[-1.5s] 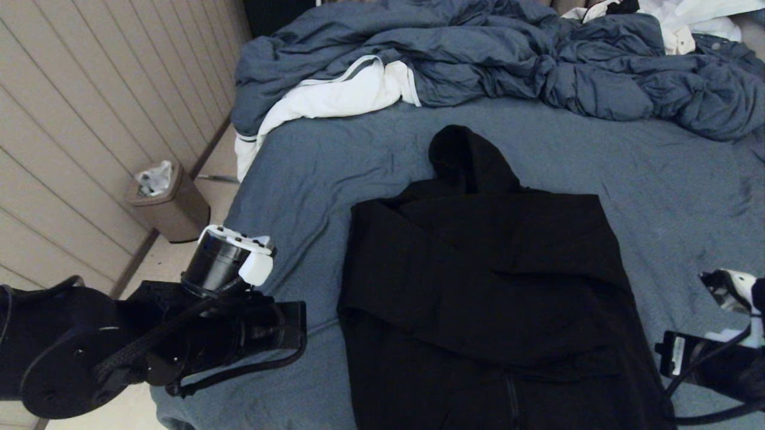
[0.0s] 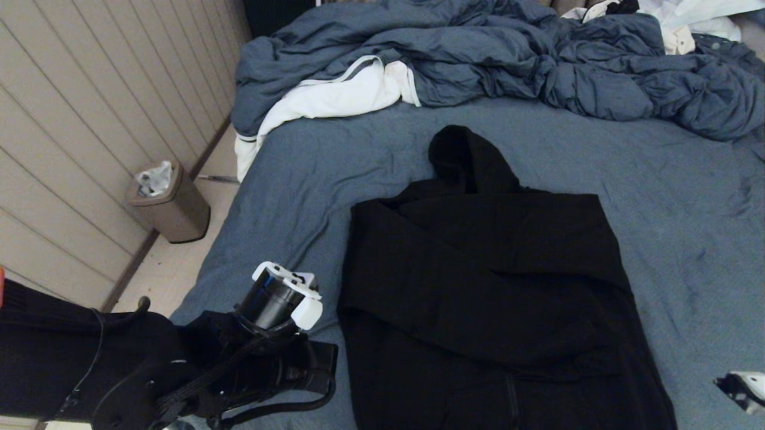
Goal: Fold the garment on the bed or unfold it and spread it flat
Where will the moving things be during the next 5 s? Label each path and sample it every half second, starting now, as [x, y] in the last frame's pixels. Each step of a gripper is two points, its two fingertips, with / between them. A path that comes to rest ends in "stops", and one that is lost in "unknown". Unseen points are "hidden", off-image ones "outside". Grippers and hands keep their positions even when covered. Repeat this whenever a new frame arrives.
robot's left gripper: [323, 354]/[325, 354] [342, 282]/[343, 283] [362, 213]/[363, 213] [356, 206]/[366, 206] [349, 208]/[382, 208] [350, 215]/[393, 216] [355, 222]/[401, 225] [356, 224]/[402, 227] [355, 228]/[402, 230] [357, 231]/[402, 233] [375, 231]/[383, 231]
robot's right gripper: outside [706, 363]/[709, 363] [669, 236]/[671, 237] [622, 198]/[624, 198] [593, 196]/[626, 202] [582, 201]/[625, 208] [577, 204]/[624, 212] [571, 205]/[618, 213] [560, 219]/[605, 229] [556, 221]/[600, 231] [561, 223]/[573, 225]

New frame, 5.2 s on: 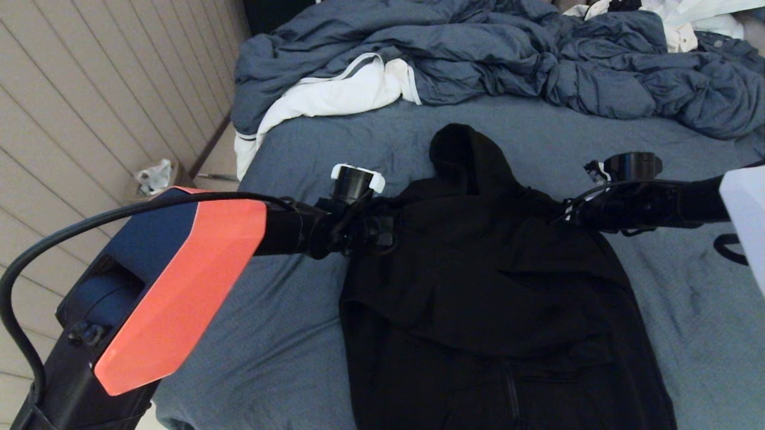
black hoodie: [491, 306] [492, 300] stops
robot's left gripper: [379, 227]/[381, 227] [376, 210]/[377, 210] [367, 191]/[368, 191] [353, 178]/[355, 178] [353, 190]/[355, 190] [346, 198]/[356, 198] [334, 191]/[365, 190] [322, 178]/[364, 176] [320, 177]/[365, 174] [311, 176]/[360, 172] [295, 214]/[317, 214]
robot's right gripper: [564, 221]/[567, 222] [564, 208]/[567, 209] [564, 184]/[567, 185] [566, 170]/[568, 171] [559, 183]/[562, 183] [556, 190]/[559, 191] [559, 185]/[562, 185] [568, 173]/[571, 174] [556, 171]/[584, 175] [565, 164]/[606, 171] [616, 191]/[628, 193]

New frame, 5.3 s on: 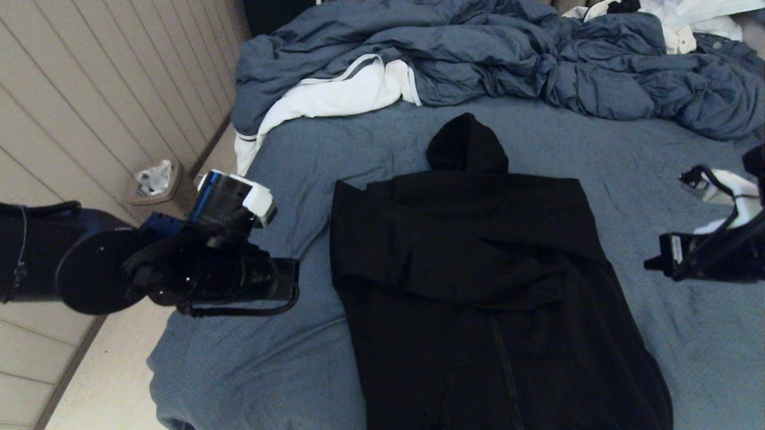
black hoodie: [490, 294] [490, 294] [490, 294] [490, 294] [490, 294] [490, 294] [490, 294] [490, 294] [486, 293] [482, 291] [475, 284]
robot's left gripper: [287, 278]/[288, 278] [308, 319]/[310, 319] [314, 318]/[315, 319] [325, 313]/[326, 313] [327, 309]/[328, 309] [331, 306]/[332, 306] [333, 303]/[334, 303] stops
robot's right gripper: [649, 270]/[651, 270] [686, 412]/[688, 412] outside outside outside outside outside outside outside [615, 363]/[617, 363] [582, 264]/[583, 264]

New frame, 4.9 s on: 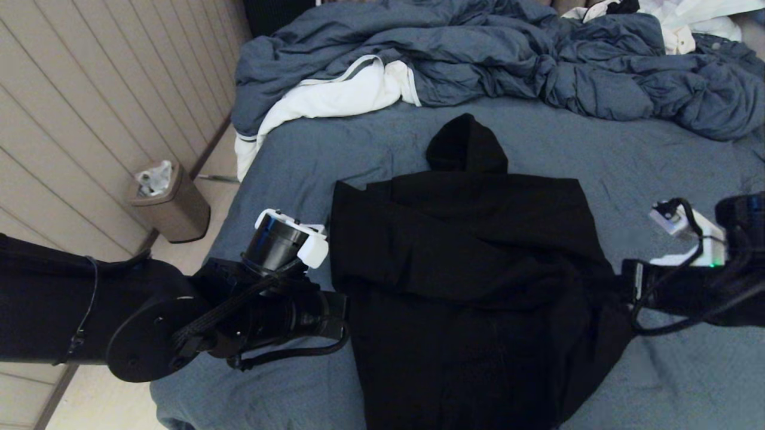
black hoodie: [476, 287] [472, 277] [475, 259] [475, 259] [475, 259] [475, 259] [475, 259] [475, 258] [475, 251] [474, 242] [474, 234]
robot's left gripper: [336, 305]/[338, 305] [338, 303]/[339, 303] [345, 291]/[346, 291] [370, 259]/[374, 260] [356, 246]/[393, 250] [367, 248]/[416, 259] [375, 254]/[417, 265] [396, 258]/[397, 259] [386, 203]/[387, 203] [372, 176]/[373, 176] [365, 164]/[366, 164]
robot's right gripper: [589, 286]/[591, 286] [570, 223]/[572, 223] [560, 202]/[562, 203] [554, 209]/[556, 209] [556, 211]/[558, 211] [558, 211]/[559, 211] [557, 211]/[559, 211] [559, 209]/[561, 210] [570, 197]/[572, 198] [579, 178]/[580, 179] [582, 168]/[584, 169]

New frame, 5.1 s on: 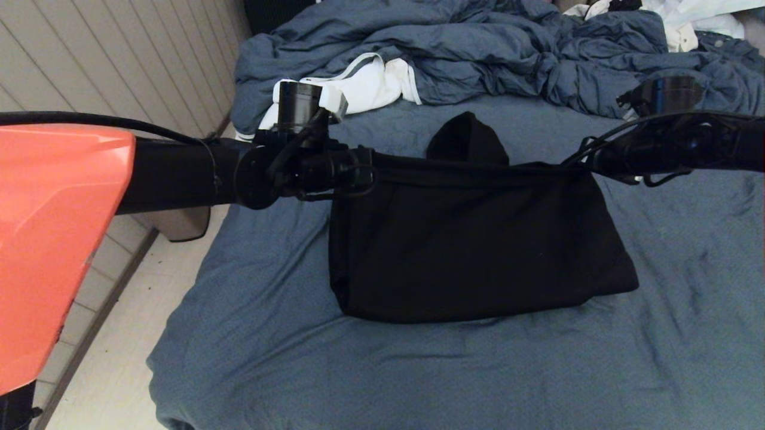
robot's left gripper: [364, 163]/[365, 163] [361, 169]/[362, 169] [357, 182]/[357, 182] [357, 190]/[358, 190] [343, 185]/[369, 187] [317, 159]/[359, 160] [309, 179]/[310, 179] [307, 197]/[321, 195] [307, 215]/[343, 211] [313, 233]/[353, 227] [328, 241]/[371, 237]
robot's right gripper: [581, 168]/[583, 168] [574, 172]/[576, 172] [568, 179]/[569, 179] [563, 183]/[568, 185] [551, 178]/[581, 186] [562, 159]/[604, 171] [608, 191]/[616, 193] [618, 208]/[634, 212] [602, 211]/[643, 222] [591, 214]/[641, 229] [588, 220]/[642, 235]

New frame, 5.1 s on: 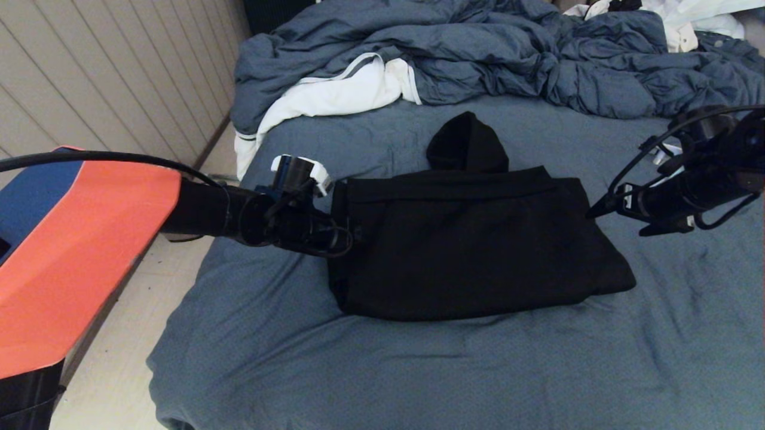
black hoodie: [472, 237] [472, 237] [472, 237] [472, 237] [472, 237] [472, 237] [473, 238] [476, 250] [479, 265] [482, 280] [485, 294]
robot's left gripper: [330, 242]/[373, 238] [334, 245]/[379, 242] [337, 244]/[382, 241] [339, 244]/[385, 242] [342, 247]/[388, 244] [339, 253]/[384, 251] [349, 252]/[373, 252] [360, 254]/[362, 254] [354, 262]/[357, 262] [348, 303]/[350, 304] [347, 332]/[350, 333]
robot's right gripper: [588, 221]/[642, 236] [586, 234]/[641, 251] [579, 241]/[632, 257] [569, 251]/[620, 267] [563, 256]/[612, 272] [562, 255]/[611, 270] [573, 261]/[595, 268] [584, 262]/[587, 263] [593, 269]/[596, 270] [609, 309]/[613, 310] [631, 347]/[635, 347]

